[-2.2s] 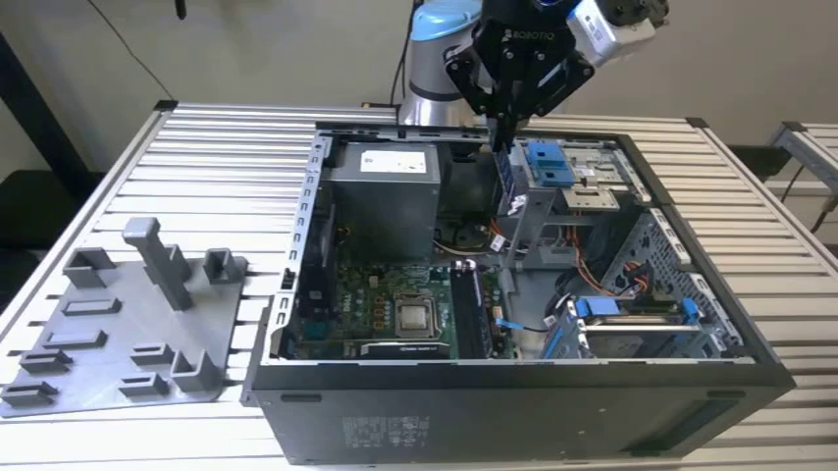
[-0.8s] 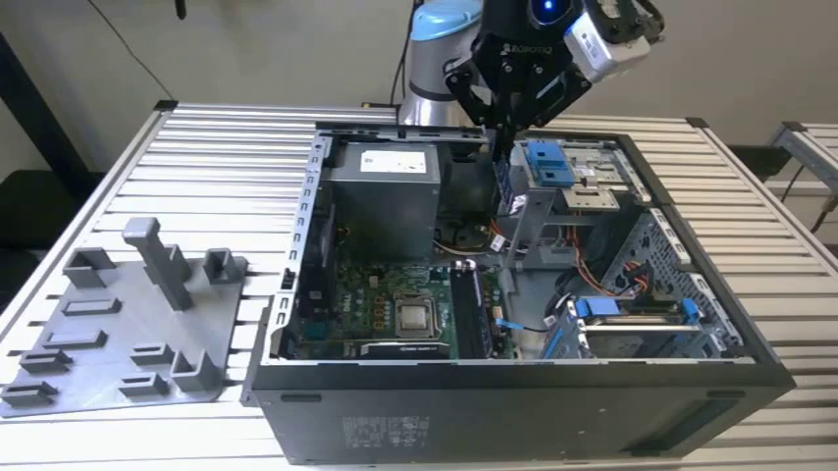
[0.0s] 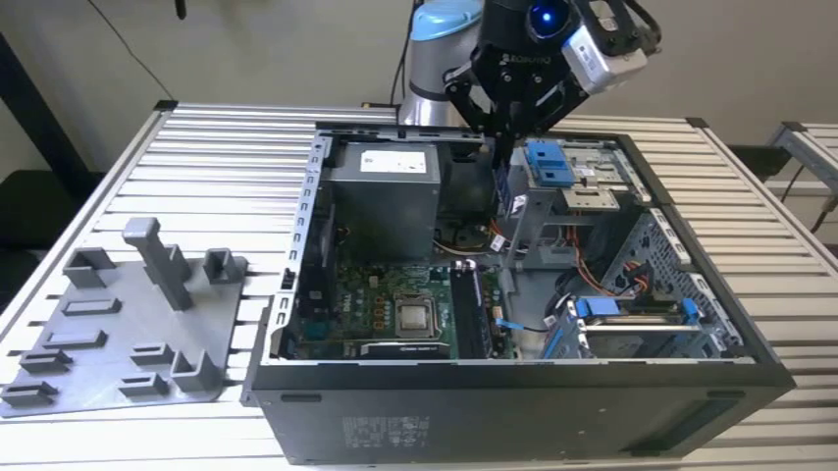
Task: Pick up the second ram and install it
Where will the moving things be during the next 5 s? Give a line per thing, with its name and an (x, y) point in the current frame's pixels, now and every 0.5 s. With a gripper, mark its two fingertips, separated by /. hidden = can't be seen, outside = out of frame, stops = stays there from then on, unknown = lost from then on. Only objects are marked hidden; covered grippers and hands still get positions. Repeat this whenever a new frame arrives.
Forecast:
RAM stick: (501, 191) (501, 194) (500, 200) (499, 207) (499, 214) (498, 220) (497, 225) (496, 230) (495, 235) stops
gripper: (500, 162)/(495, 162) (499, 166)/(495, 166) (498, 171)/(494, 171) (498, 178)/(494, 178) (497, 186)/(493, 186) (497, 192)/(493, 192) (496, 198)/(492, 198) (495, 203)/(491, 203) (494, 206)/(490, 206) stops

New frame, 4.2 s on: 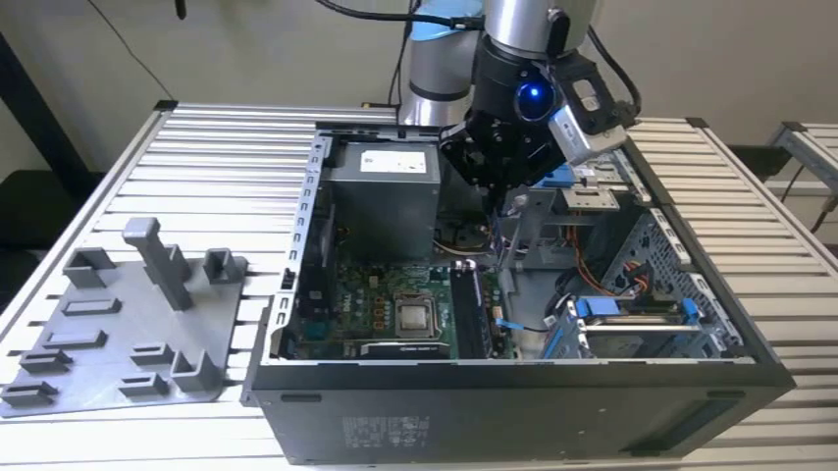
RAM stick: (495, 237) (495, 239) (494, 242) (494, 244) (492, 249) (490, 252) (489, 256) (485, 261) (481, 267) (479, 273) (477, 279)
gripper: (494, 208)/(490, 208) (493, 210)/(489, 210) (493, 213)/(489, 213) (492, 215)/(488, 215) (491, 220)/(487, 220) (490, 226)/(486, 226) (490, 229)/(486, 229) (485, 235)/(481, 235) (480, 241)/(477, 241) (479, 247)/(476, 247) (478, 254)/(475, 254)

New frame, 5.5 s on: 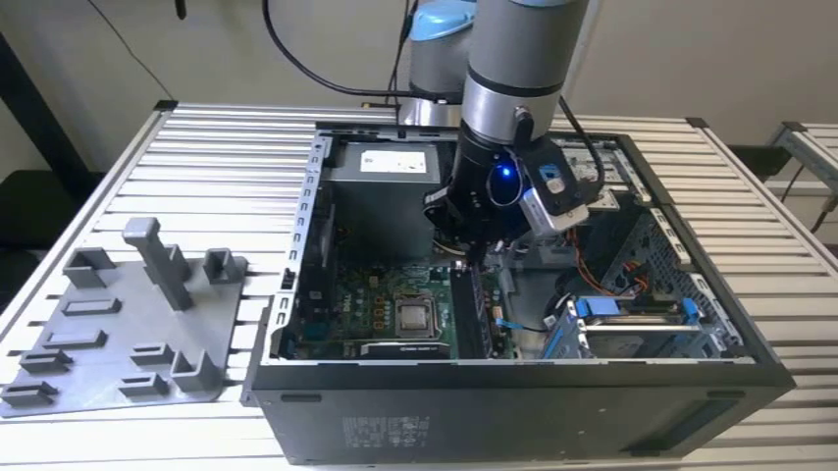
RAM stick: (477, 283) (476, 286) (475, 290) (473, 295) (472, 299) (470, 301) (470, 304) stops
gripper: (477, 260)/(473, 260) (476, 264)/(472, 264) (474, 268)/(471, 268) (473, 274)/(469, 274) (470, 279)/(466, 279) (469, 282)/(465, 282) (469, 286)/(466, 286) (469, 289)/(465, 289) stops

